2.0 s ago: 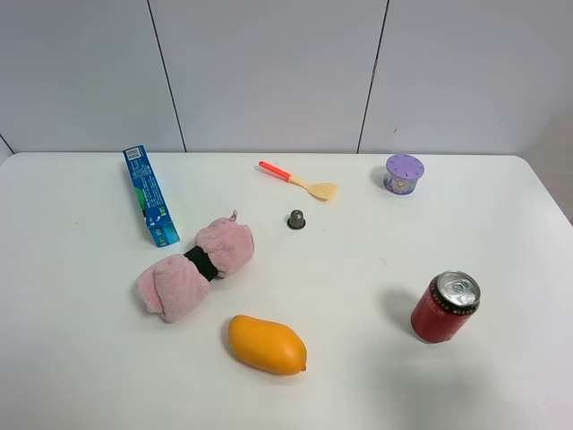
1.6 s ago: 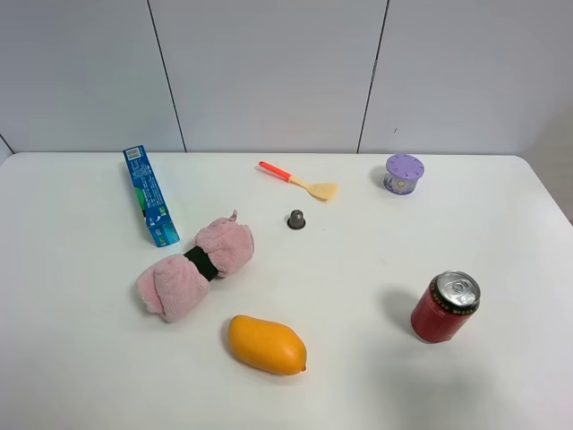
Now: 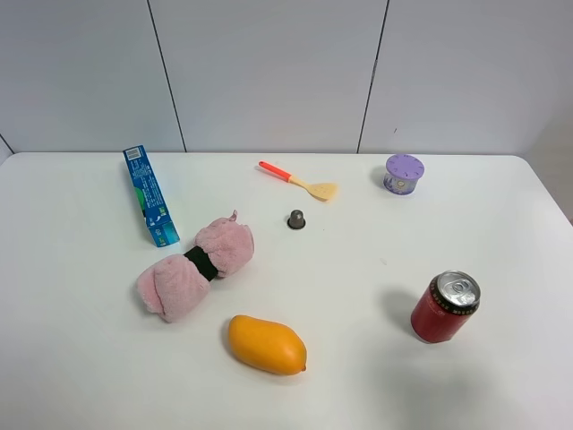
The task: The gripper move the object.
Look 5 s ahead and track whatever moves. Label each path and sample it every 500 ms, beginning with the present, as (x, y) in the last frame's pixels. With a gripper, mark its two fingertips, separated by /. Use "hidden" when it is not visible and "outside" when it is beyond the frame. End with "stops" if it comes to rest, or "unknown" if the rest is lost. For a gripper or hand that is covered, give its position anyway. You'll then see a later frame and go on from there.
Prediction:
rolled pink towel with black band: (196, 268) (196, 268) (196, 268) (196, 268) (196, 268) (196, 268) (196, 268) (196, 268) (196, 268) (209, 213) (278, 145)
black robot gripper: outside outside (4, 213)/(2, 233) (91, 227)/(84, 244) (166, 247)/(161, 263) (179, 252)/(192, 270) (185, 254)/(207, 278) (189, 255)/(217, 285) (192, 257)/(214, 283) (208, 202)/(228, 231) (278, 136)/(300, 161)

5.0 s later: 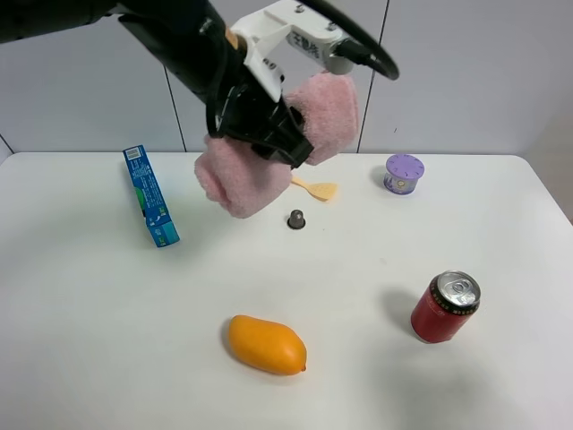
rolled pink towel with black band: (278, 145) (309, 167) (340, 189) (371, 211) (387, 228) (382, 238) (381, 237) (384, 239) stops
black robot gripper: (278, 136)/(300, 161) (308, 162)/(326, 188) (339, 187)/(351, 215) (369, 212)/(377, 243) (378, 226)/(378, 259) (378, 233)/(381, 265) (377, 229)/(384, 261) (382, 204)/(395, 234) (366, 100)/(379, 112) (227, 29)/(237, 38) outside

